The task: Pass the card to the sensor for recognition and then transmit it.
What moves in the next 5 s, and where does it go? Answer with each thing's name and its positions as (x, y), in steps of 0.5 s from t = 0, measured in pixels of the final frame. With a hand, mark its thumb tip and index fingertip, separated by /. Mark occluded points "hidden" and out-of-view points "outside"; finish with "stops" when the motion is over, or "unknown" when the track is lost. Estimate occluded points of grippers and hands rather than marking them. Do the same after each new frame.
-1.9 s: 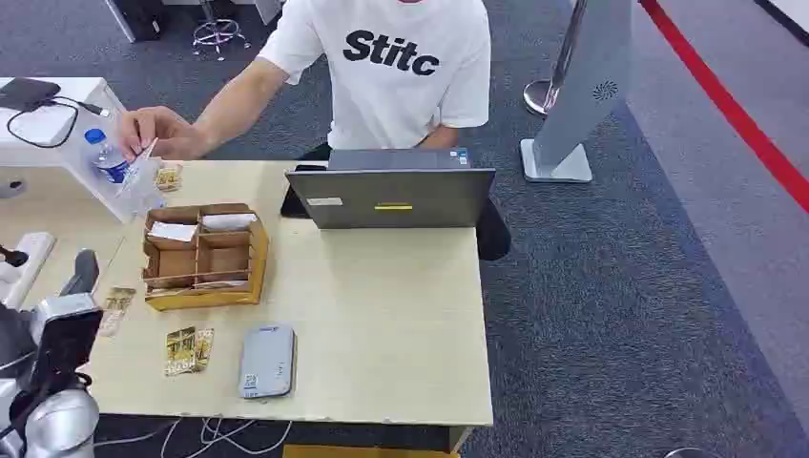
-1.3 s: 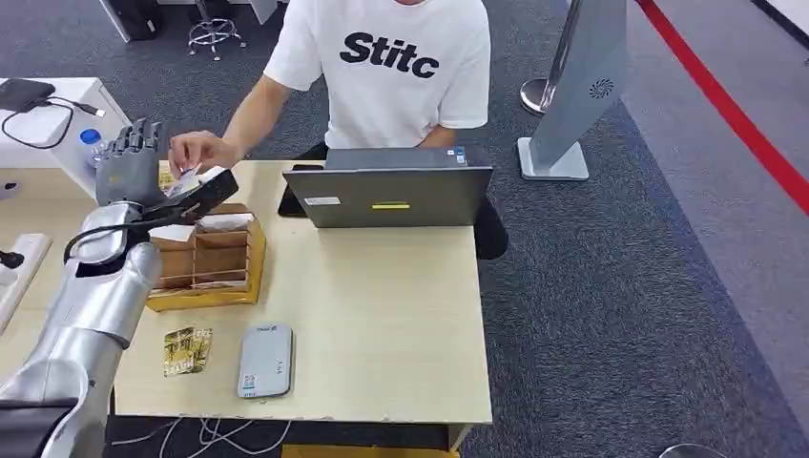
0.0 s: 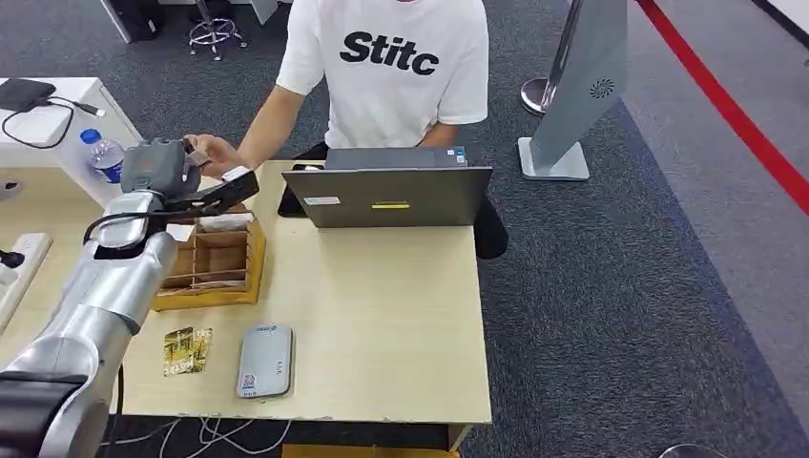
white ID card: (196, 156) (197, 155) (204, 162) (231, 236) (236, 303) (235, 312) (239, 332) (247, 346) (250, 349) stops
left grey robot hand: (193, 161)/(186, 144) (194, 161)/(187, 145) (202, 168)/(194, 151) (225, 236)/(214, 228) (227, 300)/(213, 301) (227, 309)/(213, 311) (240, 331)/(231, 323) (251, 348)/(243, 336) (254, 352)/(246, 339) stops
human hand on the right: (202, 168)/(191, 151) (294, 160)/(288, 158) outside outside outside outside outside outside outside outside outside

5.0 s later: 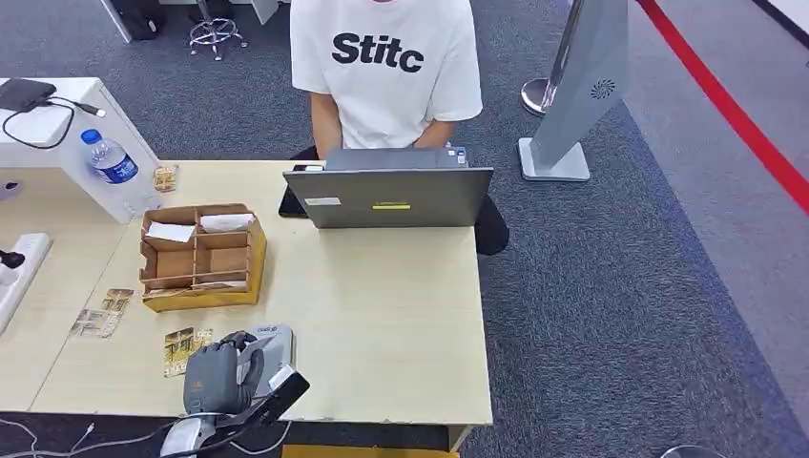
white ID card: (254, 348) (188, 256) (156, 210) (147, 195) (156, 178) (191, 158) (225, 147) (257, 172) (263, 182) stops
left grey robot hand: (257, 350)/(250, 337) (191, 260)/(184, 245) (159, 215)/(152, 200) (151, 201)/(144, 186) (153, 194)/(142, 171) (168, 197)/(148, 155) (182, 199)/(151, 140) (188, 197)/(142, 123) (223, 310)/(186, 236) (232, 344)/(203, 269) (189, 338)/(188, 265)
human hand on the right: outside outside outside outside (194, 152)/(154, 157) (209, 140)/(185, 144) (229, 134)/(218, 138) (267, 152)/(257, 158) (275, 158)/(264, 166) outside outside

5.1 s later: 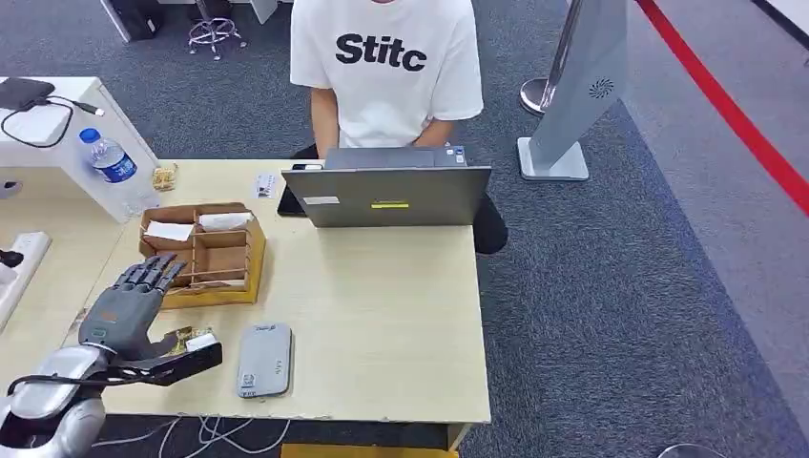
yellow printed card: (212, 280) (212, 280) (212, 280) (212, 280) (212, 280) (212, 280) (212, 280) (212, 280) (212, 280) (212, 275) (208, 250)
left grey robot hand: (178, 335)/(183, 263) (179, 333)/(182, 263) (189, 315)/(190, 245) (206, 285)/(204, 214) (215, 287)/(211, 217) (219, 292)/(215, 222) (219, 300)/(215, 231) (214, 297)/(212, 243) (207, 282)/(209, 269) (207, 277)/(208, 265) (205, 253)/(205, 241)

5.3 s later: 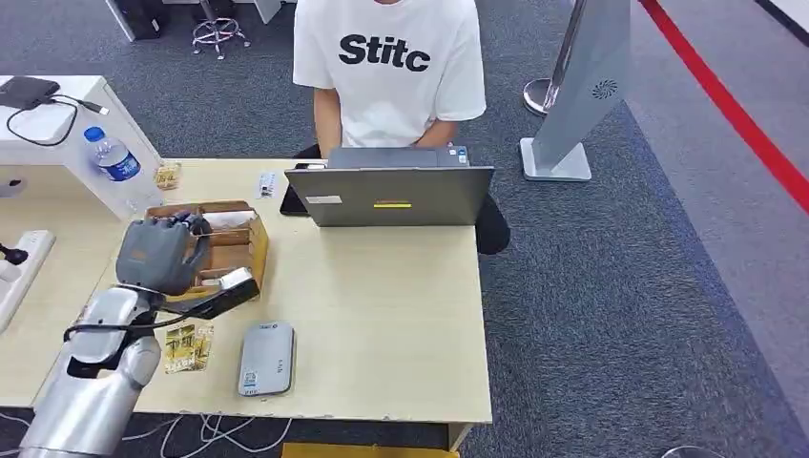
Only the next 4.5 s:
yellow printed card: (206, 235) (201, 221) (193, 209) (180, 207) (185, 207) (185, 204) (212, 182) (256, 167) (258, 181) (249, 171)
left grey robot hand: (204, 239)/(204, 226) (197, 225)/(196, 212) (188, 213)/(187, 200) (172, 209)/(172, 195) (176, 211)/(176, 197) (177, 210)/(175, 186) (178, 213)/(169, 161) (182, 218)/(164, 140) (188, 241)/(145, 164) (193, 281)/(119, 211)
human hand on the right: outside outside outside (238, 148)/(226, 153) (204, 207)/(173, 198) (205, 205)/(169, 202) (229, 190)/(193, 196) (270, 172)/(244, 179) (266, 177)/(247, 177) (250, 168)/(240, 164)

